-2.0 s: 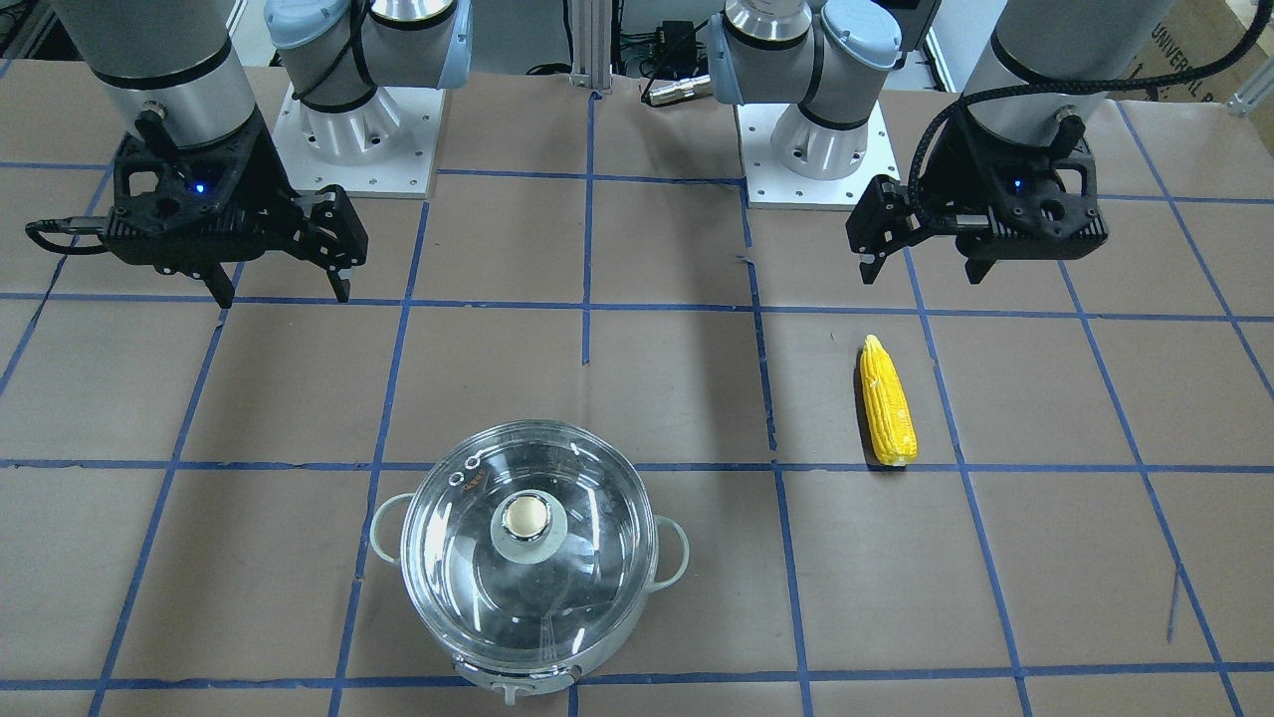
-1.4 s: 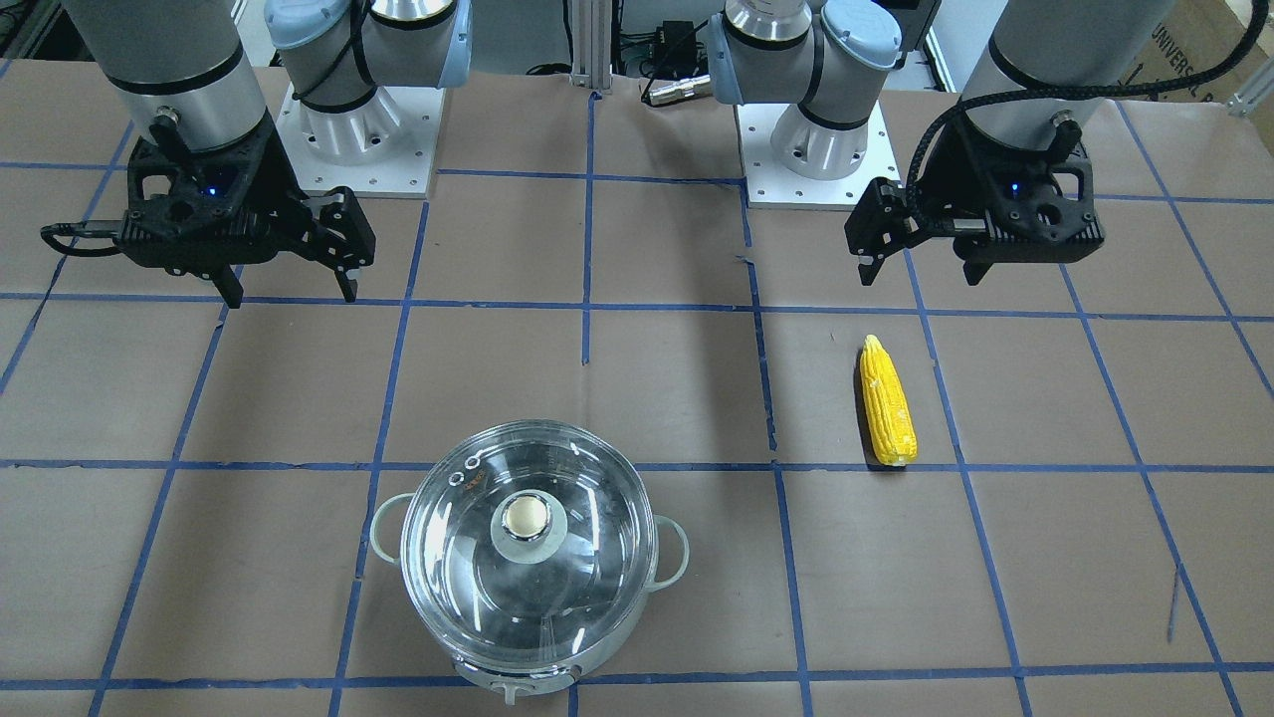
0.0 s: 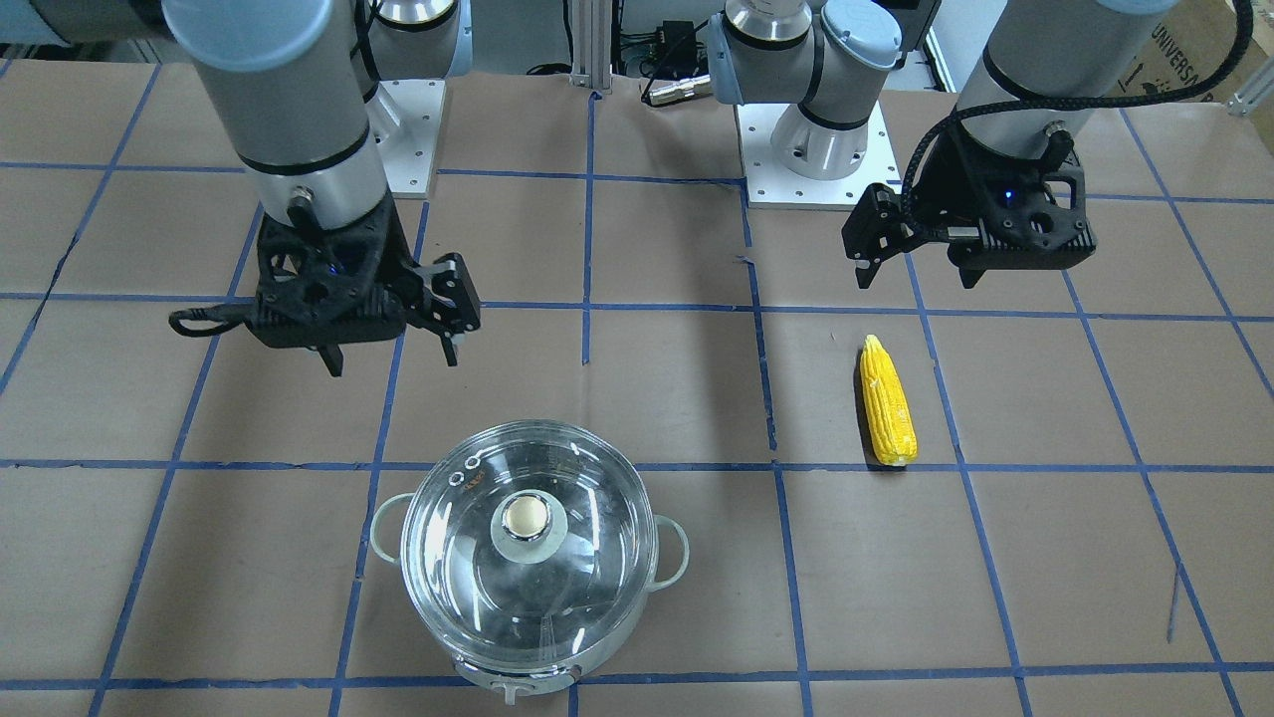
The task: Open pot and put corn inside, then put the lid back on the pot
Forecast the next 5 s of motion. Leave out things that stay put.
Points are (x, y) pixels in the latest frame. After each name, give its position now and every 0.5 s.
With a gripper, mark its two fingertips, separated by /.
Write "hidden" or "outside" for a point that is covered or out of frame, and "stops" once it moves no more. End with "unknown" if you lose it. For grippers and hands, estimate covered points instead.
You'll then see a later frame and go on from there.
glass pot lid: (528, 540) (528, 540) (528, 540) (528, 540) (528, 540) (528, 540) (528, 540) (523, 537) (515, 532) (474, 531) (306, 550)
robot's left gripper: (960, 285)/(864, 285) (958, 287)/(863, 287) (958, 287)/(862, 287) (958, 286)/(863, 286) (958, 286)/(862, 285) (958, 286)/(862, 285) (958, 285)/(862, 285) (958, 284)/(863, 283) (962, 281)/(866, 281) (961, 287)/(866, 284) (969, 335)/(883, 326)
robot's right gripper: (516, 423)/(411, 433) (559, 489)/(461, 501) (573, 501)/(478, 514) (576, 497)/(491, 509) (572, 494)/(493, 506) (574, 516)/(494, 528) (562, 528)/(488, 539) (548, 531)/(497, 538) (546, 522)/(493, 530) (438, 503)/(375, 515) (235, 535)/(162, 546)

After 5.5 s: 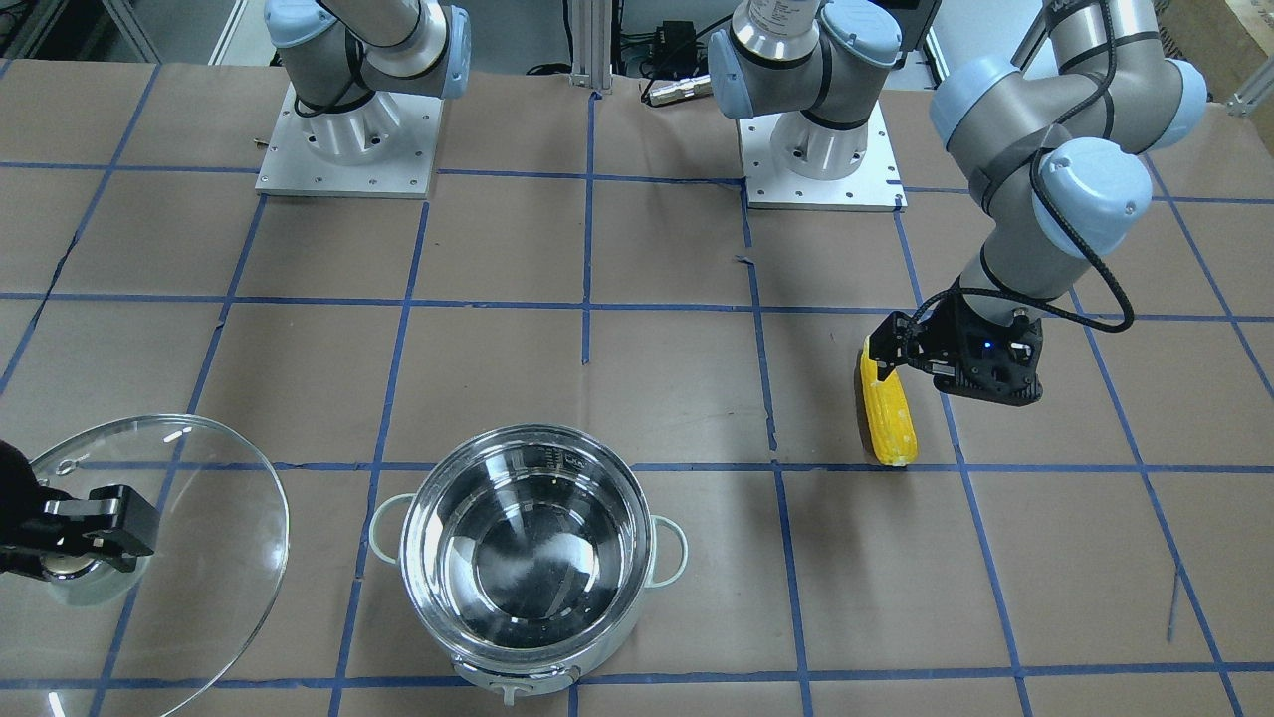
glass pot lid: (125, 570) (118, 574) (111, 578) (112, 586) (114, 592) (114, 594) (114, 594) (113, 594) (110, 596) (134, 597) (266, 596)
yellow corn cob: (886, 402) (886, 402) (886, 402) (865, 406) (810, 421) (713, 448) hidden hidden hidden (509, 556) (508, 557)
robot's left gripper: (956, 389)/(880, 375) (928, 414)/(860, 403) (914, 429)/(853, 421) (896, 431)/(865, 430) (833, 445)/(808, 445) (702, 493)/(672, 491) (585, 553)/(554, 550) (562, 571)/(532, 566) (570, 592)/(508, 581) (631, 574)/(529, 557) (828, 467)/(721, 459)
robot's right gripper: (128, 560)/(53, 567) (111, 571)/(39, 577) (110, 572)/(37, 577) (113, 574)/(40, 580) (115, 584)/(43, 590) (116, 585)/(44, 591) (116, 585)/(44, 591) (117, 586)/(45, 592) (113, 588)/(40, 594) (116, 589)/(42, 595) (268, 596)/(197, 605)

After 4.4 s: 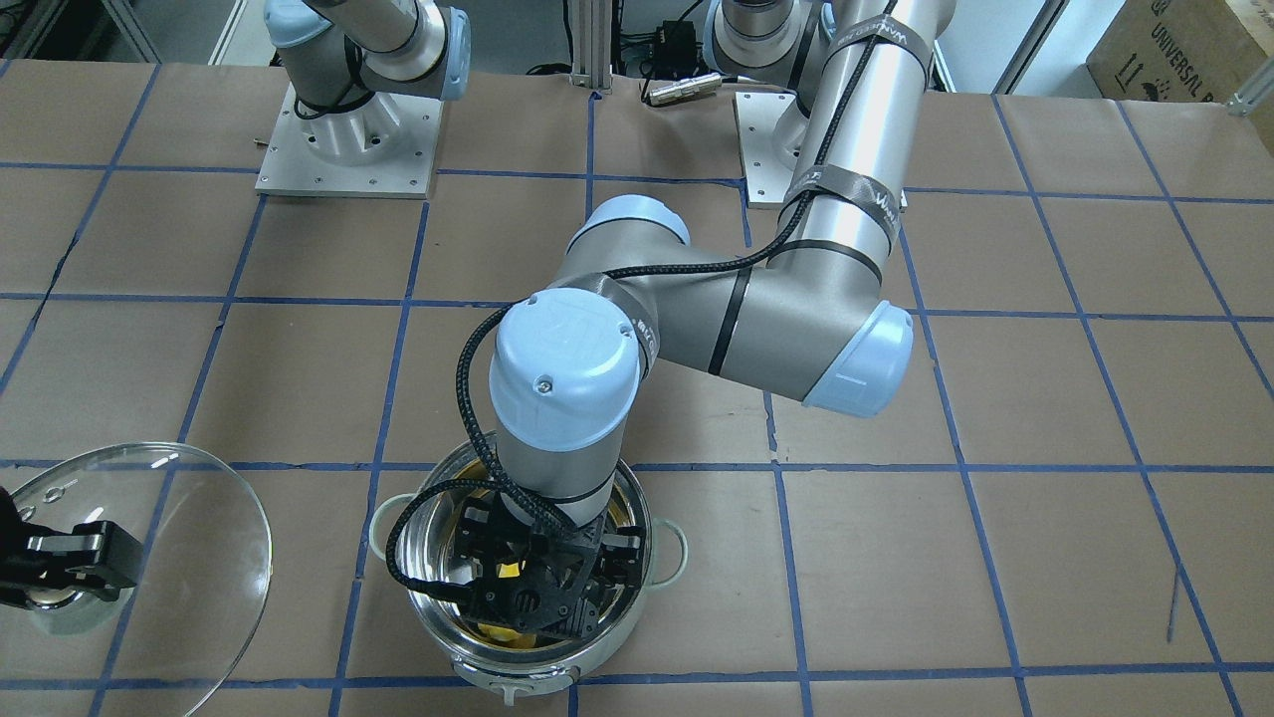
glass pot lid: (108, 597) (239, 596) (368, 590) (487, 572) (517, 568) (523, 564) (525, 559) (524, 548) stops
robot's left gripper: (611, 583)/(511, 566) (789, 493)/(681, 482) (931, 371)/(832, 370) (966, 311)/(869, 315) (981, 298)/(880, 303) (973, 290)/(874, 290) (973, 301)/(874, 300) stops
robot's right gripper: (110, 589)/(36, 596) (233, 596)/(160, 606) (406, 585)/(342, 590) (513, 568)/(455, 571) (544, 558)/(489, 561) (555, 559)/(502, 562) (555, 551)/(501, 553) (548, 527)/(495, 529) (543, 522)/(491, 524) (544, 530)/(491, 532) (546, 543)/(494, 545)

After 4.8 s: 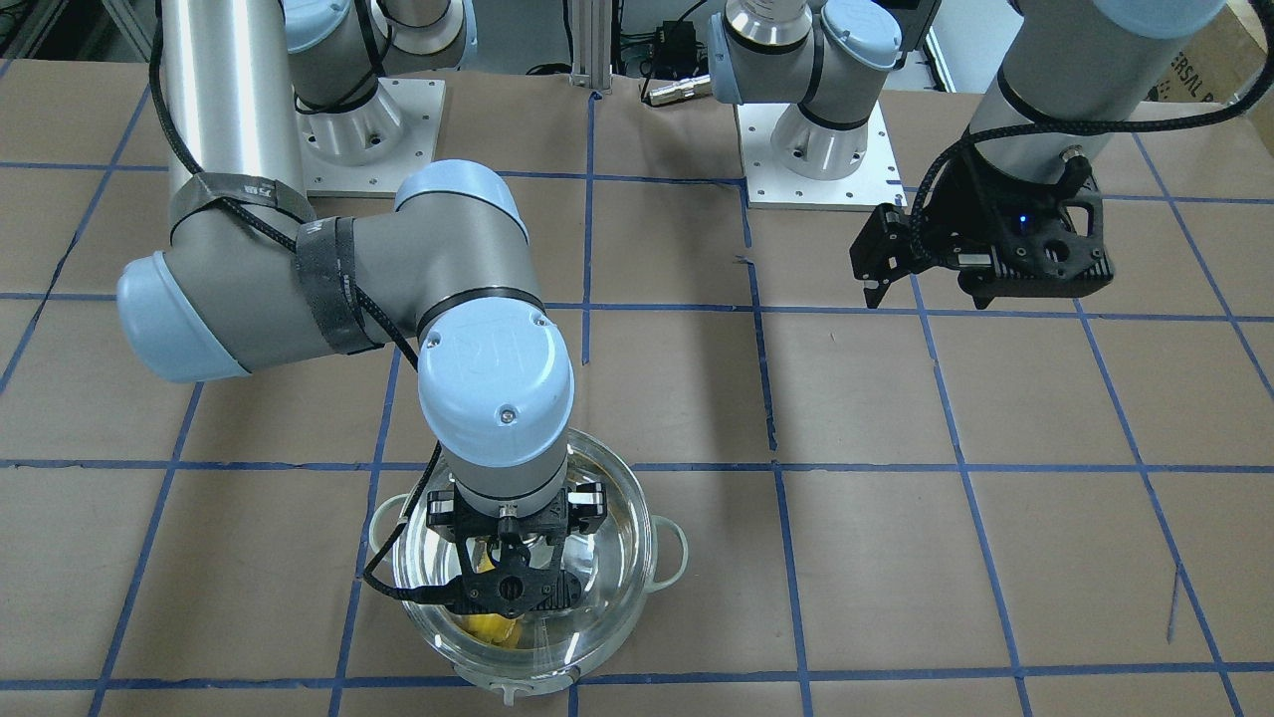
robot's right gripper: (546, 539)/(493, 541) (547, 550)/(494, 553) (540, 555)/(487, 557) (549, 544)/(497, 546) (551, 539)/(499, 542) (548, 540)/(497, 542) (549, 539)/(497, 541) (548, 536)/(497, 538) (548, 531)/(497, 534) (543, 542)/(486, 544) (529, 559)/(421, 560)

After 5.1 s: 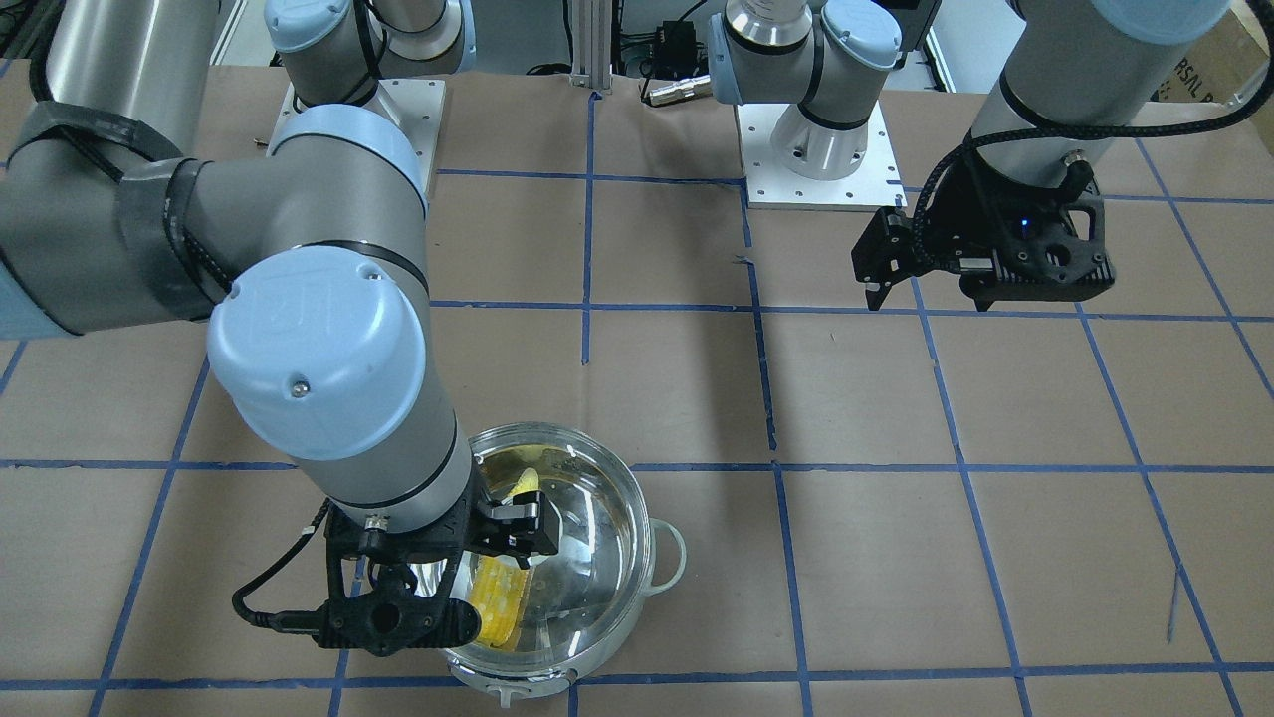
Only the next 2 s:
robot's right gripper: (518, 560)/(409, 561) (404, 539)/(283, 550) (337, 429)/(220, 442) (333, 315)/(218, 326) (321, 276)/(207, 283)

